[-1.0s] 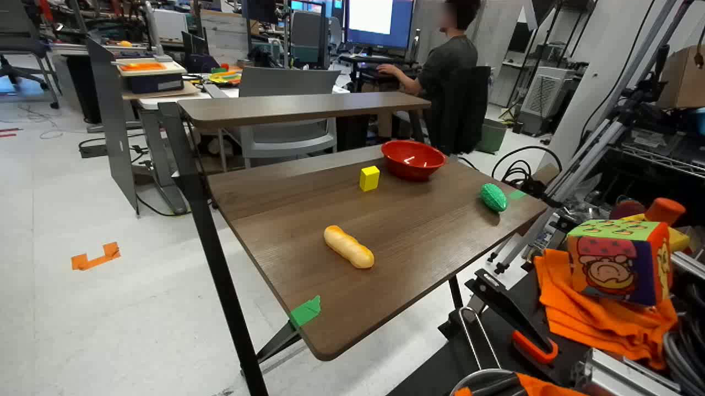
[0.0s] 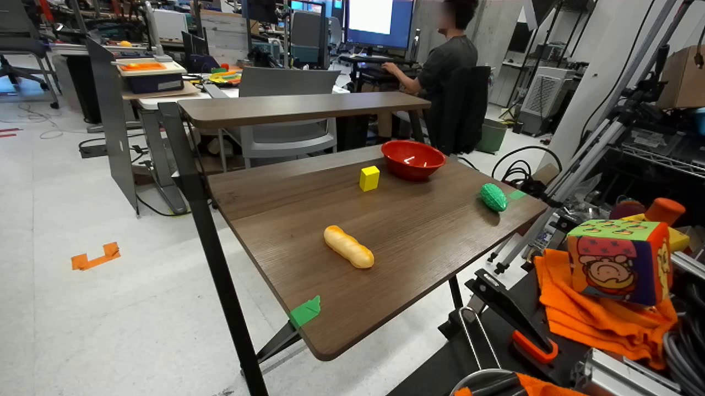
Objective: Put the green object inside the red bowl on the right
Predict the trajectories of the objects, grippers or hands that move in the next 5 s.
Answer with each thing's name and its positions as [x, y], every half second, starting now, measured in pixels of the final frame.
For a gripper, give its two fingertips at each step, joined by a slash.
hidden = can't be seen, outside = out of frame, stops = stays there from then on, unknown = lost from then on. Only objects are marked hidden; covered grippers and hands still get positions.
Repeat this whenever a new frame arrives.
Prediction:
green bumpy toy vegetable: [493, 197] [493, 197] [493, 197] [493, 197] [493, 197] [488, 196] [482, 196] [477, 187] [469, 130] [449, 105] [433, 122]
gripper: outside outside [607, 60]/[562, 58] [556, 142]/[514, 141] [518, 171]/[478, 171] [499, 189]/[461, 192] [494, 199]/[465, 204] [484, 192]/[465, 196] [472, 133]/[455, 137] [451, 106]/[436, 110] [428, 114]/[413, 120]

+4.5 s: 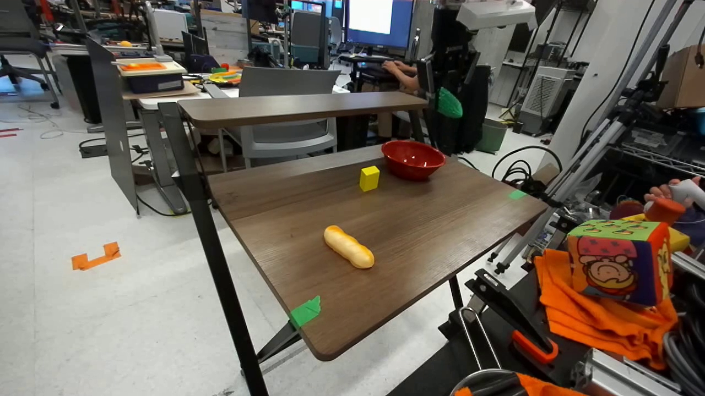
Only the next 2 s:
green bumpy toy vegetable: [447, 103] [432, 123] [418, 143] [416, 152] [414, 161]
gripper: [450, 105]/[434, 110] [427, 116]/[412, 121] [420, 143]/[406, 149] [417, 156]/[404, 163] [423, 149]/[399, 160]

